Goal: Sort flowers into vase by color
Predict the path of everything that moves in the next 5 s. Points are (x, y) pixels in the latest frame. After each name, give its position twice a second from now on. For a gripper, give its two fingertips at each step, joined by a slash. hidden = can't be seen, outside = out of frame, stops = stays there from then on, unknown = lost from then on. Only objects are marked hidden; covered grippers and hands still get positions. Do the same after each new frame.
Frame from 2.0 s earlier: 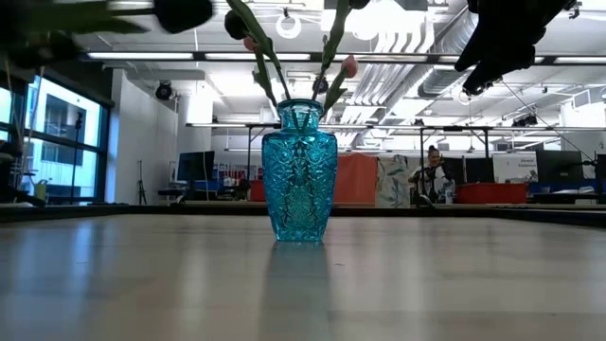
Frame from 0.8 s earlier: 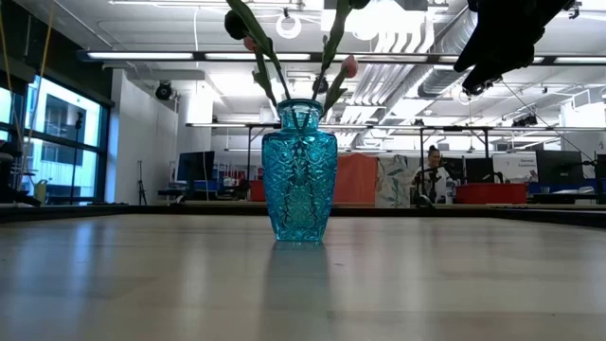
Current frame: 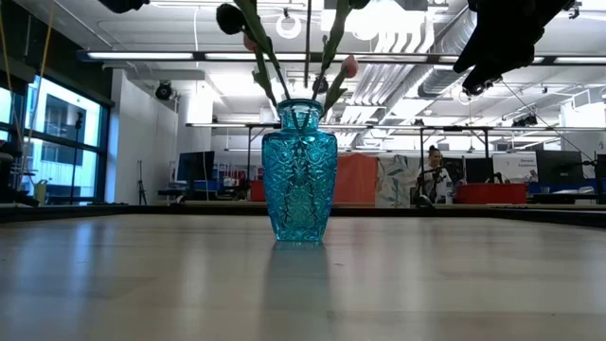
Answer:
dark tulip with green stem and leaves: (308, 41) (303, 48) (307, 52) (312, 56) (316, 60) stops
robot's left gripper: outside outside outside outside outside outside (191, 38)/(191, 38) (179, 83)/(179, 83) stops
robot's right gripper: (455, 71)/(465, 86) (454, 72)/(464, 86) (451, 70)/(463, 84) (444, 62)/(457, 80) (439, 56)/(452, 76) (437, 54)/(451, 74) (433, 41)/(446, 68) (460, 29)/(462, 47) (489, 60)/(489, 61) (489, 76)/(489, 76) (485, 63)/(485, 63)

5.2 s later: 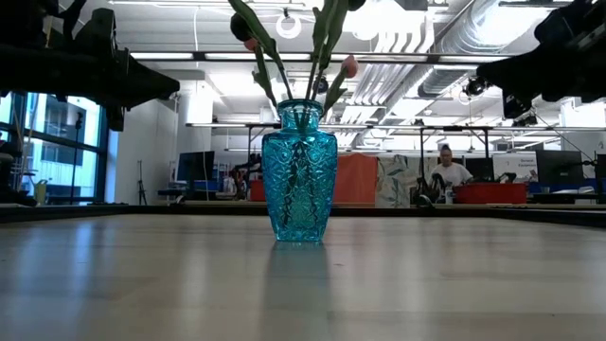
robot's left gripper: (180, 86)/(180, 86) (180, 86)/(180, 86) (180, 86)/(180, 86) (180, 86)/(180, 86) (169, 94)/(169, 94) (155, 79)/(155, 79) (136, 70)/(136, 70) stops
robot's right gripper: (478, 72)/(478, 72) (477, 87)/(477, 87) stops

